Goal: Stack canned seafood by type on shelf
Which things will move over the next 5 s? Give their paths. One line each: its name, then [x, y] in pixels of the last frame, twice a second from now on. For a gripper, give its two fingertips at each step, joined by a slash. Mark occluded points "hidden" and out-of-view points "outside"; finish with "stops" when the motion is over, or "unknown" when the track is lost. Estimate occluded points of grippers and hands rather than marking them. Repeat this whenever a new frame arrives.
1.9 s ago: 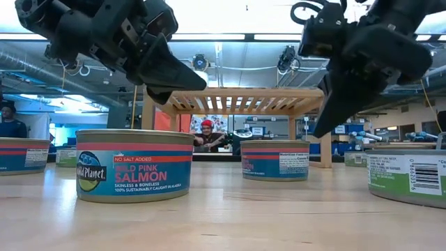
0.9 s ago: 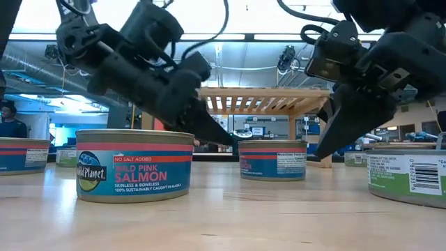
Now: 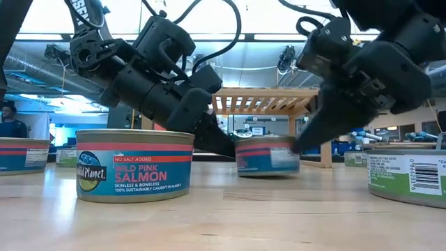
blue and pink salmon can: [268, 156] [250, 141] [248, 143] stops
robot's left gripper: [242, 157]/[242, 157] [234, 170]/[234, 170] [231, 173]/[231, 173] [209, 158]/[209, 158] [199, 141]/[200, 141] [195, 112]/[195, 111] [209, 111]/[216, 104] [226, 125]/[243, 122] [232, 125]/[247, 124] [236, 126]/[248, 124] [233, 128]/[250, 126]
robot's right gripper: [289, 148]/[289, 148] [257, 111]/[257, 111] [252, 115]/[252, 115] stops

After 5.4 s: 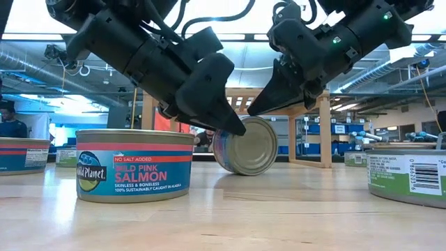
blue and pink salmon can: [245, 146] [249, 145] [222, 122] [185, 66] [174, 45] [170, 68] [170, 75] [172, 77] stops
robot's left gripper: [228, 131]/[243, 132] [231, 131]/[242, 136] [213, 108]/[219, 115] [170, 42]/[174, 48] [166, 30]/[170, 41] [164, 58]/[167, 69] [172, 49]/[175, 60] [173, 69]/[175, 80] [175, 65]/[177, 79] [175, 64]/[177, 78] [175, 60]/[176, 71]
robot's right gripper: [250, 114]/[251, 114] [250, 112]/[250, 112] [262, 87]/[262, 87] [269, 89]/[269, 89] [270, 91]/[270, 91] stops

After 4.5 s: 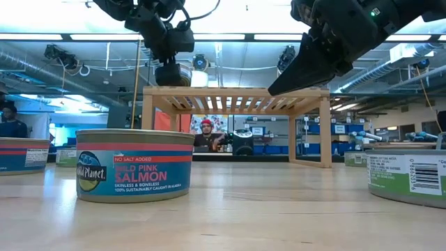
blue and pink salmon can: [174, 77] [175, 77] [176, 78] [178, 80] [179, 82] [180, 83] stops
robot's left gripper: [175, 64]/[177, 78] [175, 60]/[176, 71] [177, 62]/[178, 69] [178, 67]/[179, 74] [179, 69]/[180, 76] [178, 70]/[179, 75] [178, 65]/[179, 70] [176, 65]/[177, 70] [177, 55]/[177, 56] [178, 79]/[178, 79] [176, 83]/[176, 83]

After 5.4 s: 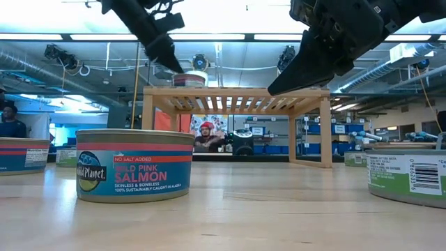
robot's left gripper: [184, 73]/[184, 73] [185, 73]/[185, 73] [187, 89]/[187, 89] [190, 82]/[190, 82] [185, 78]/[185, 78] [185, 93]/[185, 93] [189, 92]/[189, 92] [193, 85]/[193, 85] [198, 70]/[198, 70] [191, 84]/[191, 84] [182, 83]/[182, 83]

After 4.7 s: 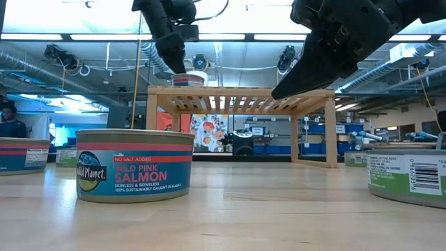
robot's left gripper: [185, 83]/[185, 83] [183, 83]/[183, 83] [183, 83]/[183, 83] [187, 86]/[187, 86] [187, 86]/[187, 86] [192, 79]/[192, 79] [186, 85]/[186, 85] [182, 89]/[182, 89] [188, 92]/[188, 92] stops

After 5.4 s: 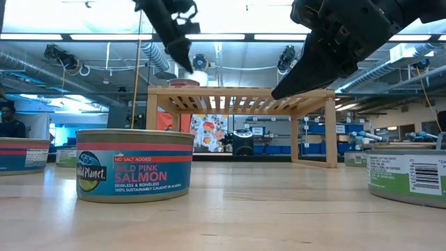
green and white tuna can: [72, 158] [72, 158] [72, 158] [72, 158] [72, 158] [72, 158] [72, 158] hidden [153, 119] [162, 111] [175, 97]
robot's left gripper: [193, 71]/[193, 71] [192, 46]/[192, 46] [167, 40]/[167, 40] [160, 37]/[160, 37] [137, 92]/[137, 92] [94, 127]/[94, 128] [88, 149]/[87, 153] [100, 152]/[100, 152] [136, 115]/[135, 115] [163, 67]/[163, 67] [171, 47]/[171, 47]
robot's right gripper: [274, 97]/[274, 97] [274, 96]/[274, 97] [283, 98]/[282, 98] [273, 93]/[273, 94] [268, 94]/[267, 94] [264, 94]/[264, 94] [263, 90]/[263, 90] [263, 88]/[263, 88] [265, 86]/[265, 87] [254, 70]/[254, 73] [239, 34]/[240, 38]

